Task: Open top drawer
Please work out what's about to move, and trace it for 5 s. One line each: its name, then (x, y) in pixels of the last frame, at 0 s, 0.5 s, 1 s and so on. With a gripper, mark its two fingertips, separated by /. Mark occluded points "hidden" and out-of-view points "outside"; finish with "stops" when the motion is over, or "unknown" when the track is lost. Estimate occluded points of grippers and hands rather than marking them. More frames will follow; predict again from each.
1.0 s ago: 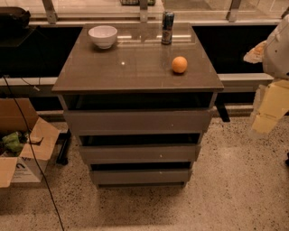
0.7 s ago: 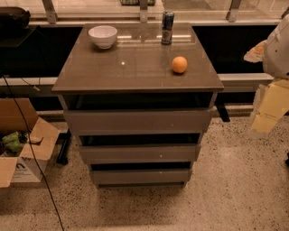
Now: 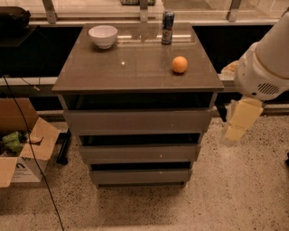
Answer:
grey top drawer: (138, 116) (138, 116) (138, 116) (138, 116) (138, 116) (138, 116) (138, 116) (138, 117) (138, 118) (138, 122) (138, 124)
robot gripper: (222, 74)/(227, 143) (203, 86)/(210, 146) (192, 95)/(199, 151) (182, 98)/(186, 154) (177, 103)/(178, 155) (174, 104)/(175, 150) (175, 105)/(173, 146) (176, 106)/(172, 142) (175, 109)/(170, 135) (174, 114)/(172, 139) (175, 110)/(173, 144)

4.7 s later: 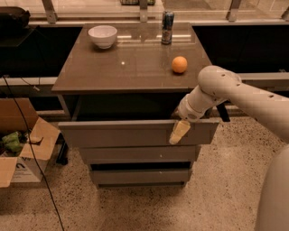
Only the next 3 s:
grey top drawer: (138, 124) (138, 124) (138, 125) (138, 127) (138, 131) (138, 140) (138, 148)
robot gripper: (173, 115)/(173, 143) (176, 107)/(174, 144) (178, 111)/(176, 151) (178, 120)/(178, 153) (177, 128)/(178, 142) (176, 140)/(178, 156) (174, 151)/(175, 174)

